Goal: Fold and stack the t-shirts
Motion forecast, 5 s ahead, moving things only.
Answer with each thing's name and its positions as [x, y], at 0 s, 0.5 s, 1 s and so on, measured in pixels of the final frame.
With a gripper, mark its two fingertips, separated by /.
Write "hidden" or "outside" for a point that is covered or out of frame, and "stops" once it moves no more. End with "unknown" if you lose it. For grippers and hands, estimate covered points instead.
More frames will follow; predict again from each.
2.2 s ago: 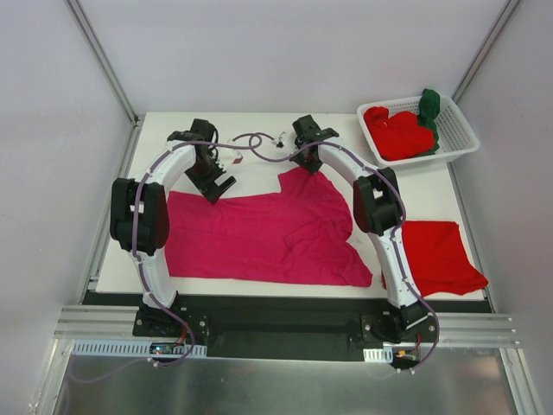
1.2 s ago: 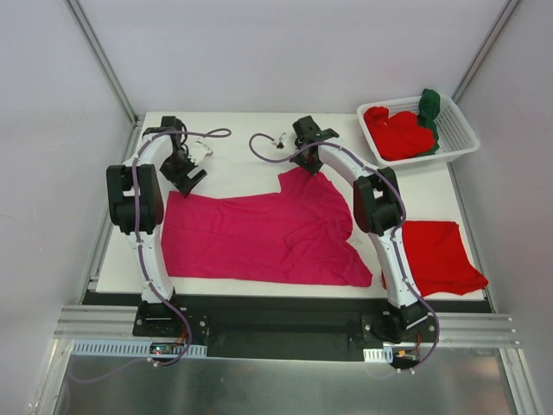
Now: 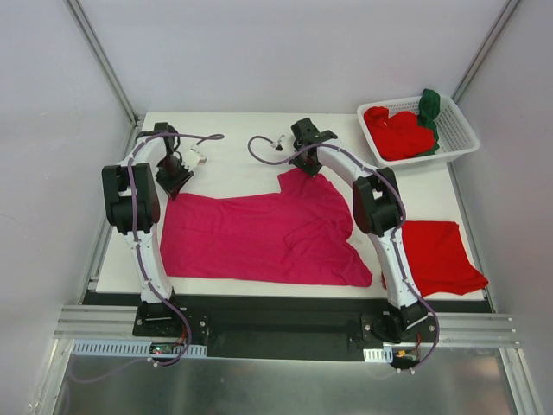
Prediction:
magenta t-shirt: [267, 235] [267, 234] [267, 234] [267, 236] [266, 238] [264, 242] [264, 246] [264, 248] stops
robot's left gripper: [171, 195]/[174, 198] [173, 192]/[173, 192] [174, 203]/[175, 203] [172, 196]/[172, 196] [172, 205]/[172, 206] [170, 206]/[170, 207] [168, 210]/[168, 211] [166, 209]/[166, 210] [168, 220]/[169, 220] [166, 220]/[166, 221] [164, 222]/[165, 224]
robot's right gripper: [312, 174]/[313, 174] [313, 174]/[313, 174] [315, 164]/[316, 164] [325, 174]/[325, 174] [323, 184]/[323, 184] [321, 211]/[321, 211] [320, 220]/[320, 220] [323, 232]/[323, 232] [323, 240]/[323, 240] [323, 240]/[323, 240] [328, 248]/[328, 248]

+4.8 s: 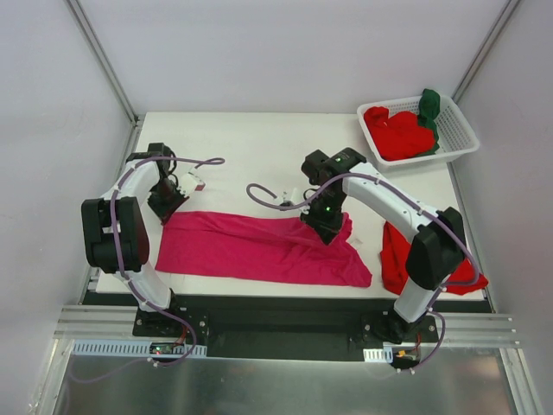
magenta t-shirt: [264, 250] [264, 250] [264, 251] [264, 251] [264, 251] [264, 251] [263, 247] [263, 240] [263, 225] stops
robot's left gripper: [165, 222]/[165, 222] [165, 226]/[166, 227] [159, 218]/[175, 238] [159, 214]/[175, 234] [169, 192]/[185, 211] [176, 200]/[192, 218] [175, 213]/[190, 231] [170, 200]/[185, 220] [168, 189]/[184, 209] [154, 156]/[175, 179] [160, 192]/[178, 214]
robot's right gripper: [326, 244]/[326, 244] [333, 254]/[333, 254] [335, 254]/[335, 254] [335, 261]/[340, 238] [328, 225]/[339, 199] [333, 222]/[342, 196] [335, 231]/[342, 206] [334, 221]/[342, 196] [332, 202]/[340, 177] [319, 185]/[333, 160] [307, 226]/[314, 209]

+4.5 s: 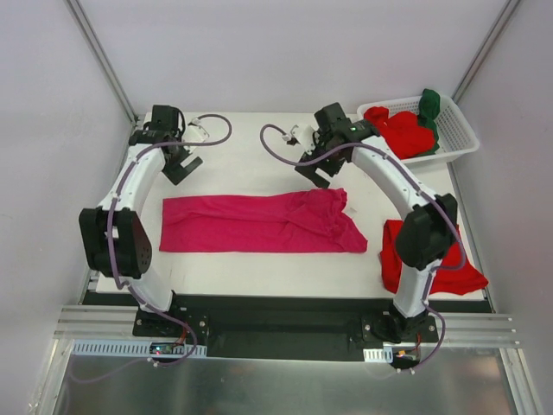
robot's left gripper: [154, 155]/[175, 179] [160, 192]/[178, 214] [159, 194]/[178, 216] [160, 196]/[177, 218] [161, 195]/[179, 218] [164, 192]/[181, 215] [168, 189]/[184, 213] stops
robot's right gripper: [317, 186]/[331, 162] [308, 227]/[314, 210] [309, 227]/[311, 208] [304, 223]/[304, 202] [304, 227]/[303, 206] [302, 219]/[297, 198] [307, 231]/[303, 211] [308, 225]/[308, 205] [307, 218]/[307, 203] [305, 216]/[305, 215] [303, 215]/[303, 215]

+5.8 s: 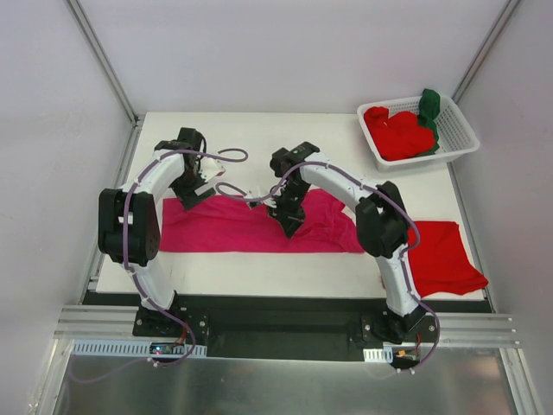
robot's left gripper: [171, 186]/[186, 209] [172, 186]/[187, 210] [172, 188]/[188, 211] [173, 188]/[189, 211] [174, 187]/[190, 210] [175, 186]/[190, 210] [175, 186]/[190, 210] [193, 178]/[206, 204] [211, 214]/[221, 238] [193, 212]/[205, 235] [190, 210]/[202, 233]
robot's right gripper: [288, 238]/[288, 238] [305, 226]/[306, 222] [320, 225]/[321, 220] [326, 224]/[328, 221] [325, 233]/[325, 233] [319, 242]/[320, 242] [323, 257]/[324, 248] [325, 235]/[333, 211] [325, 226]/[336, 204] [321, 231]/[329, 207] [317, 222]/[319, 196]

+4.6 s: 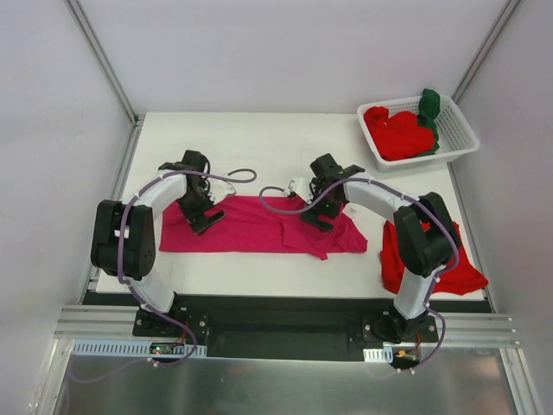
magenta t-shirt: [264, 225] [264, 225] [263, 224] [261, 220] [258, 216] [259, 213] [259, 212] [259, 212] [256, 206] [259, 192] [264, 179]
robot's left gripper: [189, 211]/[202, 233] [191, 212]/[203, 235] [192, 215]/[204, 238] [194, 222]/[206, 244] [203, 231]/[213, 255] [194, 206]/[207, 230] [184, 209]/[200, 230] [168, 203]/[186, 225] [168, 204]/[186, 226] [170, 206]/[188, 227] [175, 204]/[192, 226]
robot's right gripper: [321, 230]/[328, 205] [318, 224]/[319, 199] [318, 240]/[319, 216] [318, 228]/[319, 204] [320, 204]/[324, 180] [319, 197]/[329, 174] [316, 200]/[328, 178] [312, 205]/[324, 187] [314, 187]/[319, 165] [305, 157]/[305, 132] [297, 155]/[304, 129]

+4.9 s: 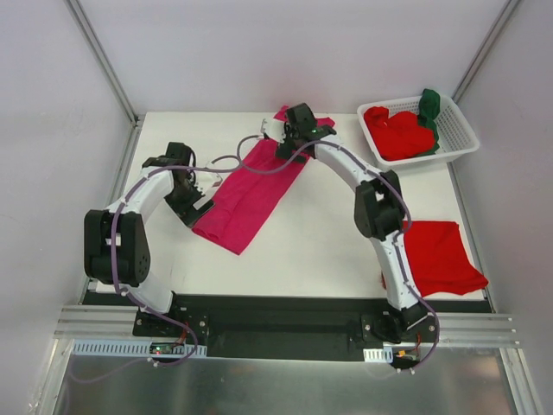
magenta t-shirt: [264, 179] [264, 179] [264, 179] [264, 179] [264, 179] [274, 184] [291, 193] [296, 197] stops
robot's left gripper: [174, 204]/[192, 226] [153, 209]/[177, 223] [110, 217]/[140, 226] [106, 231]/[138, 239] [107, 232]/[139, 240] [113, 219]/[145, 227] [124, 206]/[153, 216] [156, 187]/[181, 205] [208, 189]/[225, 210] [189, 185]/[208, 206] [133, 205]/[158, 222]
robot's right gripper: [298, 154]/[304, 128] [278, 206]/[284, 186] [258, 223]/[260, 201] [248, 230]/[250, 208] [242, 239]/[243, 215] [268, 250]/[266, 227] [301, 259]/[301, 237] [313, 238]/[317, 211] [346, 222]/[356, 195] [328, 242]/[333, 214] [296, 239]/[297, 210]

